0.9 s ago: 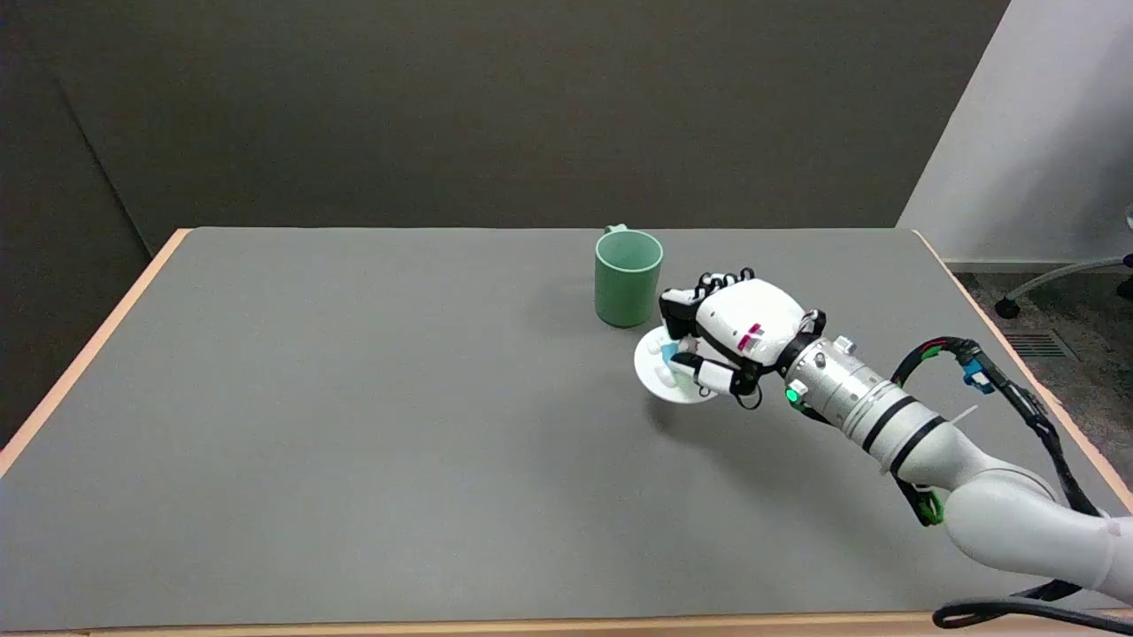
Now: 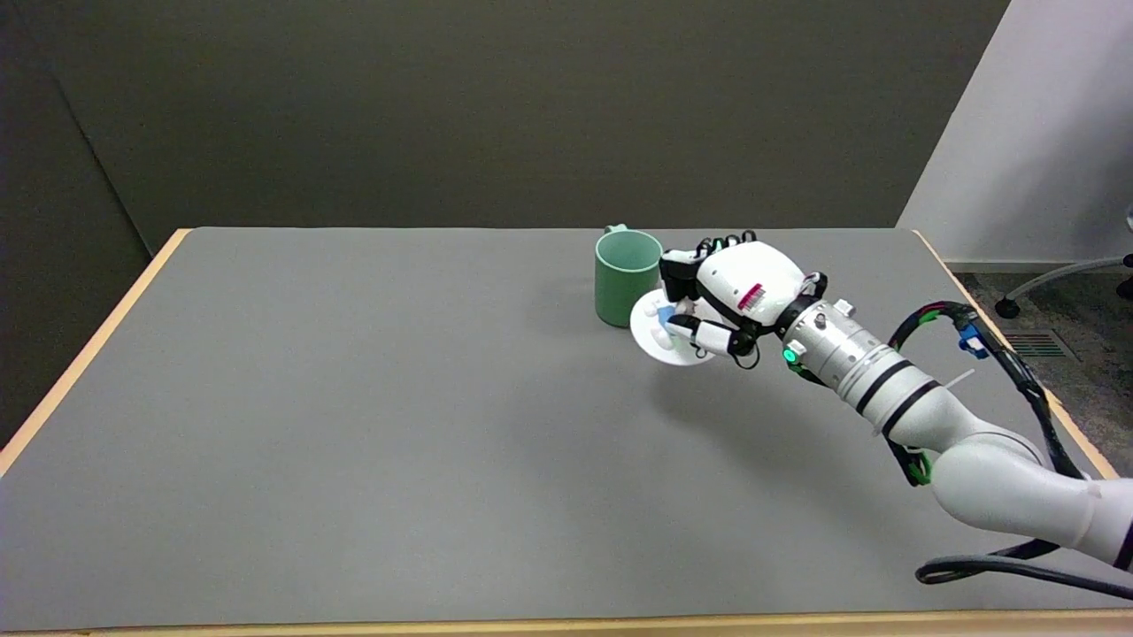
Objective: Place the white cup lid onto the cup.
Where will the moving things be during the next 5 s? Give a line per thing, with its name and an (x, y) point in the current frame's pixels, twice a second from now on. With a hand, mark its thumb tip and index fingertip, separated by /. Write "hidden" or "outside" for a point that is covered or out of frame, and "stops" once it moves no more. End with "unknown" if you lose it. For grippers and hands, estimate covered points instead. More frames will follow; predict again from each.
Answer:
white cup lid: (674, 326) (655, 303) (643, 282) (637, 262) (635, 247) (635, 235) stops
robot hand: (669, 318)/(674, 299) (650, 296)/(655, 276) (638, 276)/(642, 255) (631, 257)/(635, 237) (629, 240)/(632, 222) (628, 227)/(634, 209) stops

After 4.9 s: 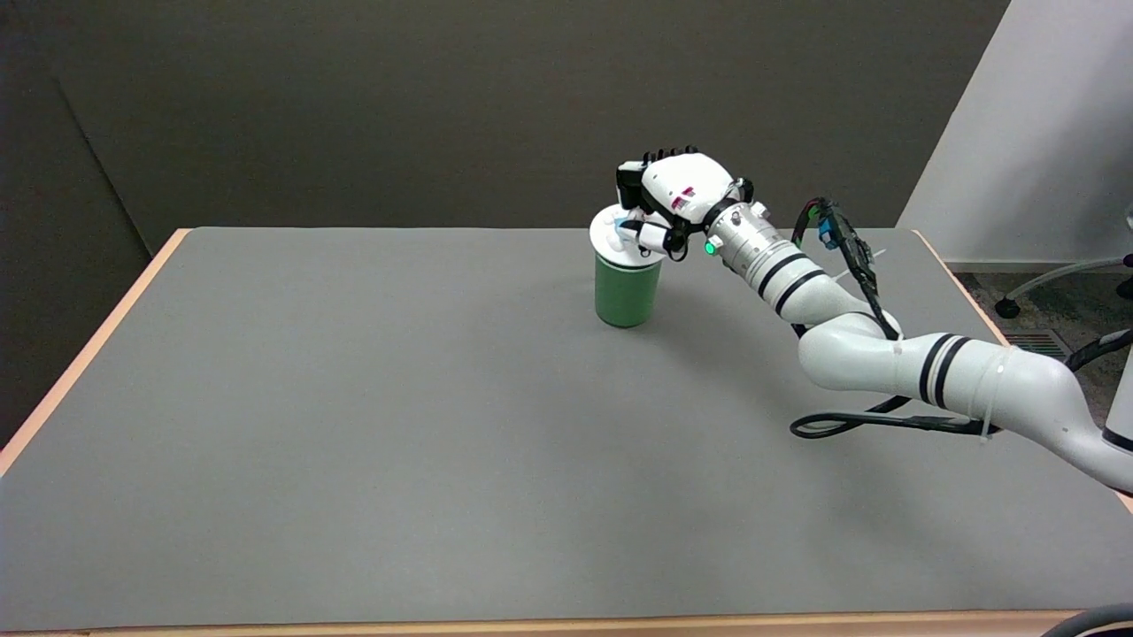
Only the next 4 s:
robot hand: (623, 223)/(630, 207) (623, 220)/(629, 204) (624, 223)/(630, 206) (625, 227)/(630, 209) (625, 232)/(630, 214) (625, 234)/(630, 216) (623, 225)/(620, 218) (636, 206)/(627, 168) (646, 191)/(632, 127)

